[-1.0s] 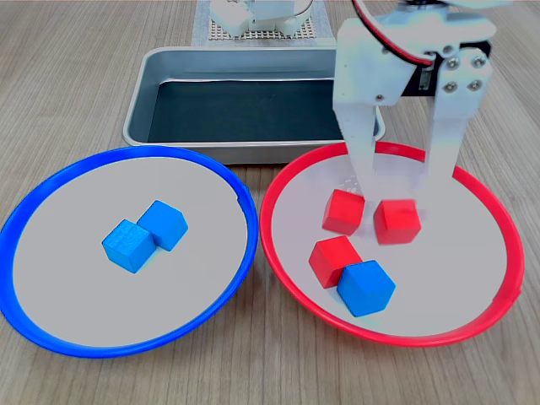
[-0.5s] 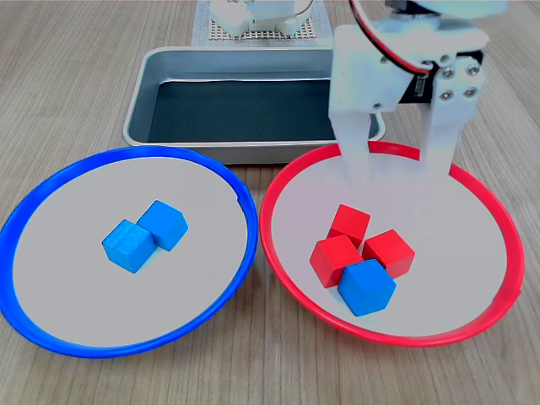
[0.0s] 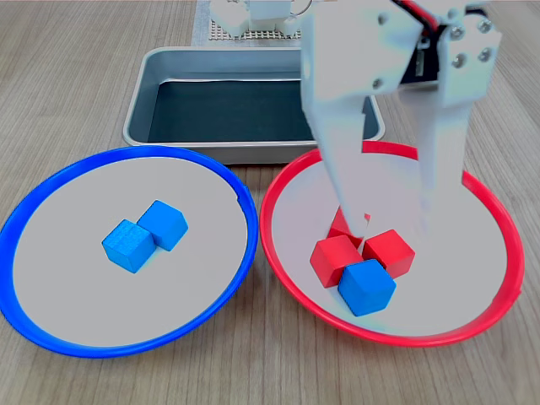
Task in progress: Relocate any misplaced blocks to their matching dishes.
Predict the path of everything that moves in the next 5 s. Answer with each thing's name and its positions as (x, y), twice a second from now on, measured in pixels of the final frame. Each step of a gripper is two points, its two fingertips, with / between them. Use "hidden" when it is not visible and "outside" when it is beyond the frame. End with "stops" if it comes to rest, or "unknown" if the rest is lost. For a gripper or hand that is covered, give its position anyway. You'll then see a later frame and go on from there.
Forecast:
blue cube: (366, 288) (366, 288) (366, 288) (366, 288) (366, 288) (360, 278) (328, 228) (296, 178) (223, 188) (144, 231) (158, 256)
white robot gripper: (359, 236)/(424, 237) (361, 255)/(423, 247) (362, 274)/(421, 256) (351, 286)/(408, 267) (333, 296)/(389, 268) (327, 297)/(383, 266) (294, 248)/(355, 232) (261, 200)/(327, 198) (190, 206)/(252, 211) (116, 243)/(170, 251) (127, 258)/(178, 266)

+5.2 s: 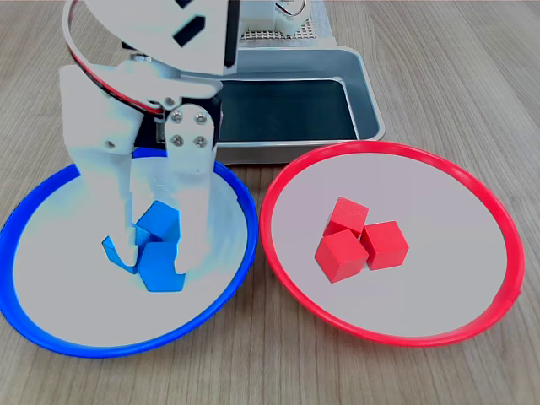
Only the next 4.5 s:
white robot gripper: (131, 264)/(181, 272) (155, 177)/(196, 181) outside outside outside (259, 61)/(261, 53) (260, 71)/(261, 64) (262, 79)/(261, 72) stops

